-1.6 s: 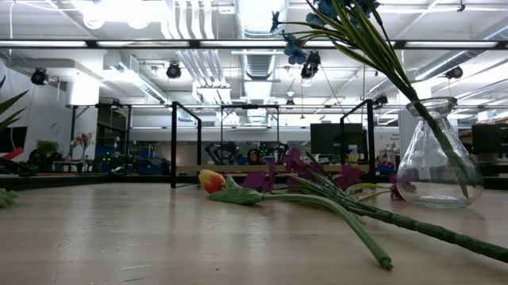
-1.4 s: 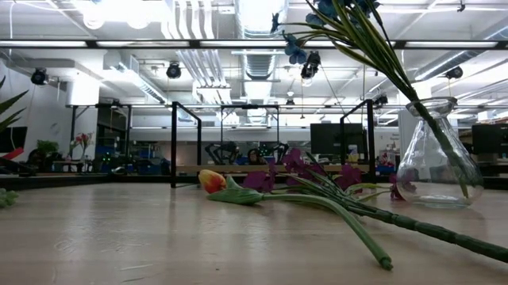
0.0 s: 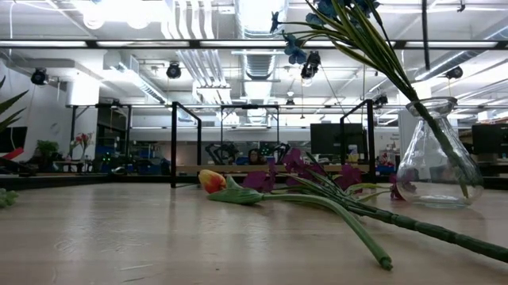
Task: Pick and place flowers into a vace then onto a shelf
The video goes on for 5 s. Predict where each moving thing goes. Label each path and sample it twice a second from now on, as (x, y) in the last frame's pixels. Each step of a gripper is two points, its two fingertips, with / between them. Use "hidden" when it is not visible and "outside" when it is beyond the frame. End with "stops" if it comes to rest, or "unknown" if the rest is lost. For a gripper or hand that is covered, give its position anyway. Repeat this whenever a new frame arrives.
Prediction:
flower with long dark green stem: (425, 35) (428, 51) (431, 66) (432, 78) (433, 91) (434, 98) (435, 97) (436, 92) (441, 90) (448, 89) (450, 89)
robot's right gripper: outside outside outside outside outside (416, 17)/(416, 17) (420, 13)/(417, 17) outside/(431, 2) outside outside outside

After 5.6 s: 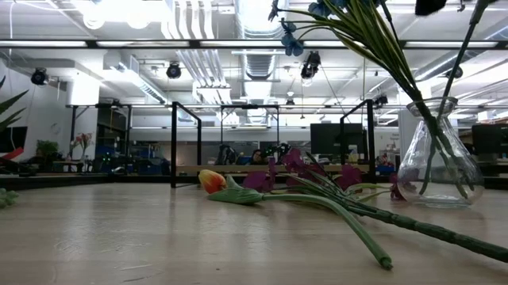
robot's left gripper: outside outside outside outside outside (249, 6)/outside (252, 33)/(251, 24) (260, 42)/(264, 26) (231, 87)/(247, 72) (235, 115)/(252, 102) (228, 144)/(256, 127)
robot's right gripper: outside (395, 18)/(394, 19) (397, 14)/(396, 15) (404, 39)/(403, 40) (403, 43)/(401, 44) stops

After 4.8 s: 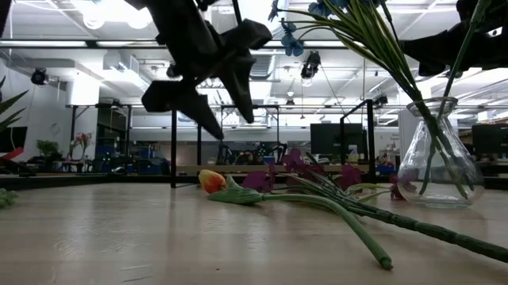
orange tulip with green stem: (283, 203) (283, 203) (283, 203) (283, 203) (282, 202) (267, 204) (211, 214) (159, 223) (160, 224) (141, 211) (117, 196)
robot's left gripper: (230, 132)/(255, 116) (222, 148)/(254, 131) (216, 184)/(251, 170) (222, 184)/(257, 170) (205, 198)/(240, 186) (207, 200)/(220, 196) (178, 194)/(186, 191) (178, 192)/(193, 188) (169, 195)/(200, 187) (166, 204)/(185, 199) (173, 191)/(173, 191)

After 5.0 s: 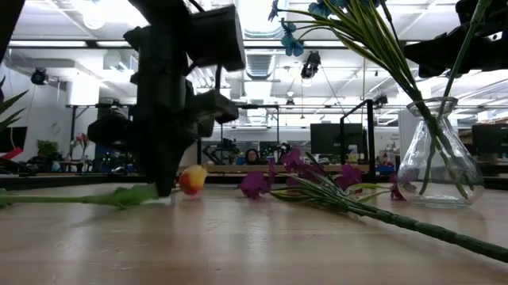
orange tulip with green stem: (117, 196) (138, 120) (183, 52) (141, 28) (98, 9) hidden hidden hidden hidden hidden hidden
robot's left gripper: (173, 191)/(173, 191) (203, 98)/(204, 98) (226, 7)/(226, 7) outside outside outside outside outside outside outside outside

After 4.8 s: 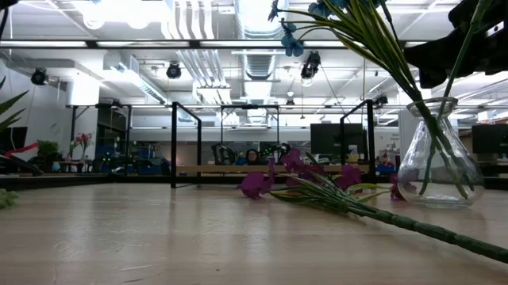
robot's left gripper: outside outside outside outside outside outside outside outside outside outside (132, 3)/outside

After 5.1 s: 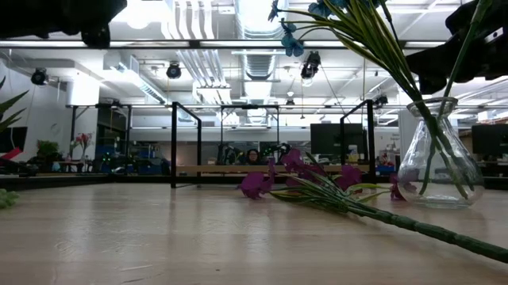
robot's left gripper: (127, 4)/(124, 1) (117, 31)/(117, 31) (119, 46)/(119, 46) (118, 43)/(118, 43) (119, 42)/(119, 42) (119, 44)/(119, 44) (119, 44)/(119, 44) (119, 52)/(119, 52) stops
robot's right gripper: (402, 61)/(400, 62) (401, 62)/(400, 63) outside outside outside outside outside outside outside outside outside

